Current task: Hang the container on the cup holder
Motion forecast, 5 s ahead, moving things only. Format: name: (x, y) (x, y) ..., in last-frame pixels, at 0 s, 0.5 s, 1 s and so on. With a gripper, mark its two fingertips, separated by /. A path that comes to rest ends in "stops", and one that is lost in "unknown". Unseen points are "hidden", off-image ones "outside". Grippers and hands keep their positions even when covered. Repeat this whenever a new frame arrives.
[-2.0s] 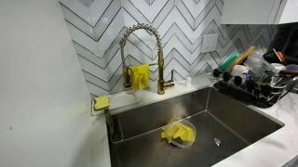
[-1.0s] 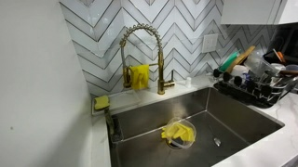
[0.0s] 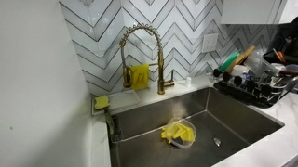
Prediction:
clear plastic container: (259, 64) (259, 64) (259, 64) (259, 64) (259, 64) (261, 61) (264, 52) (266, 46) (270, 48) (268, 50) (254, 55)
gripper: outside/(288, 47) (292, 43)/(267, 43) (278, 54)/(257, 51) (272, 60)/(254, 55) (263, 65)/(256, 62) (260, 60)/(259, 59) (263, 50)/(262, 50) (267, 42)/(266, 41) (275, 45)/(275, 44) (273, 44)/(273, 43) (260, 47)/(259, 46)

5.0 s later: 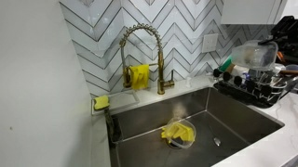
clear plastic container: (254, 55) (252, 56) (238, 63) (230, 63) (222, 61) (217, 61) (216, 61) (214, 60) (213, 64) (213, 69) (215, 74)
gripper: (260, 47)/(259, 46) (257, 48)/(257, 47) (243, 57)/(243, 56) (234, 59)/(234, 58) (227, 58)/(227, 57) (221, 57)/(221, 56) (220, 57)/(220, 56) (218, 56)/(218, 55) (217, 58)/(216, 58) (217, 65)/(217, 64) (219, 70)/(219, 70)

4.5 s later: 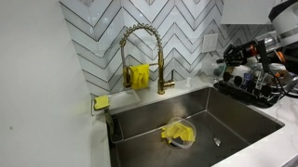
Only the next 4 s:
clear plastic container: (213, 69) (215, 73) (216, 77) stops
gripper: (217, 64)/(217, 63) (219, 70)/(219, 69) (221, 74)/(221, 74) (227, 75)/(220, 69) (236, 76)/(223, 66) (237, 71)/(223, 61) (247, 60)/(229, 52) (259, 42)/(237, 41) (272, 30)/(246, 33)

